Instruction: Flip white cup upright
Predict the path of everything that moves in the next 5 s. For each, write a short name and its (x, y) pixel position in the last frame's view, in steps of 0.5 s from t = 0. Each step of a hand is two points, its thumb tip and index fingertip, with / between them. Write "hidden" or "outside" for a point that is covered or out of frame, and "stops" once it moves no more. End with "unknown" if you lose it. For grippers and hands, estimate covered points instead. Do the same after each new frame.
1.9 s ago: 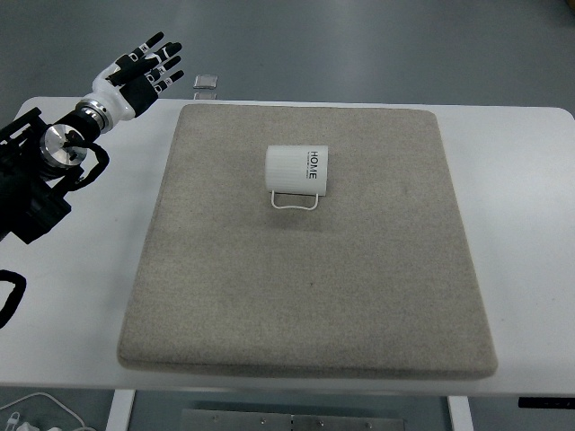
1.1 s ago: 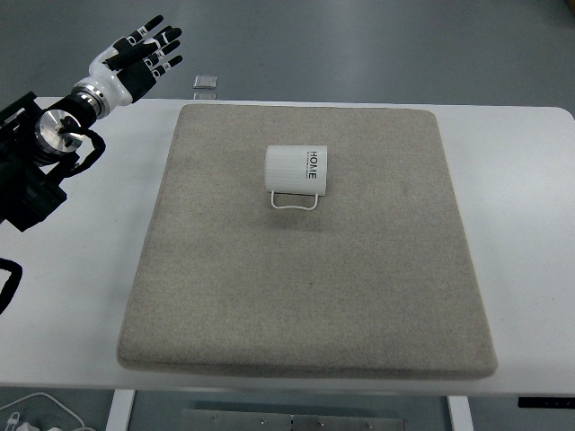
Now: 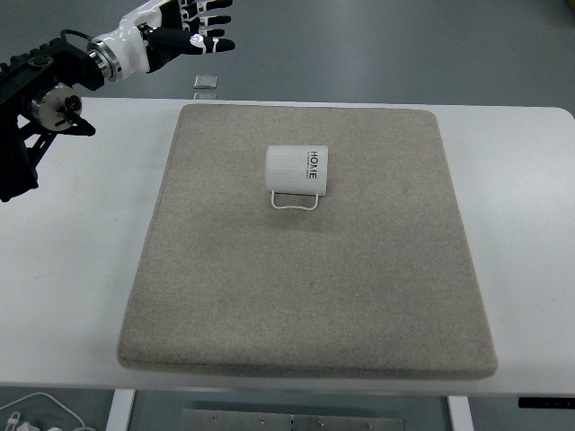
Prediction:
white mug with HOME lettering: (296, 172) (296, 172) (296, 172) (296, 172) (296, 172) (295, 173) (294, 173) (294, 169) (297, 144) (301, 119) (292, 114)
black and white robot hand: (234, 45)/(231, 2) (248, 75)/(261, 17) (263, 106)/(291, 32) (276, 147)/(317, 85) (291, 177)/(335, 123) (291, 186)/(333, 133) (292, 194)/(331, 143) (294, 194)/(330, 143) (299, 171)/(327, 111) (303, 148)/(325, 79) (294, 139)/(309, 68)

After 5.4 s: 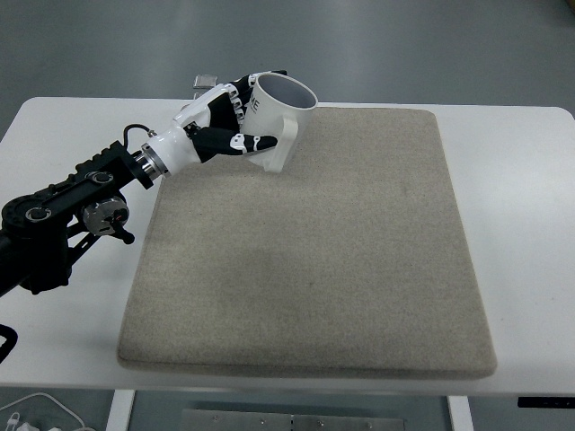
white mug with HOME lettering: (277, 121) (256, 149) (262, 169) (274, 175) (279, 176) (279, 174) (279, 171) (279, 175) (279, 185) (279, 194) (279, 198)
black and white robot hand: (276, 142)/(287, 73) (252, 169)/(265, 105) (257, 188)/(271, 127) (271, 193)/(283, 133) (276, 194)/(287, 134) (276, 192)/(286, 133) (276, 190)/(284, 133) (271, 185)/(279, 129) (259, 171)/(266, 117) (247, 156)/(254, 104) (218, 124)/(218, 81)

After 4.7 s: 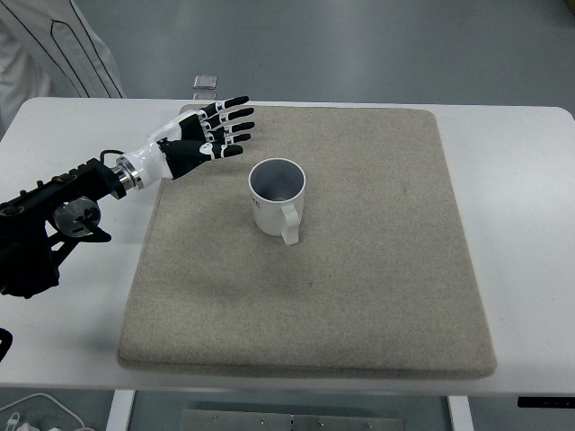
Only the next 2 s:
black and white robot hand: (242, 150)/(248, 99) (200, 104)/(195, 68) (174, 84)/(165, 58) (166, 74)/(166, 54) (172, 76)/(172, 57)

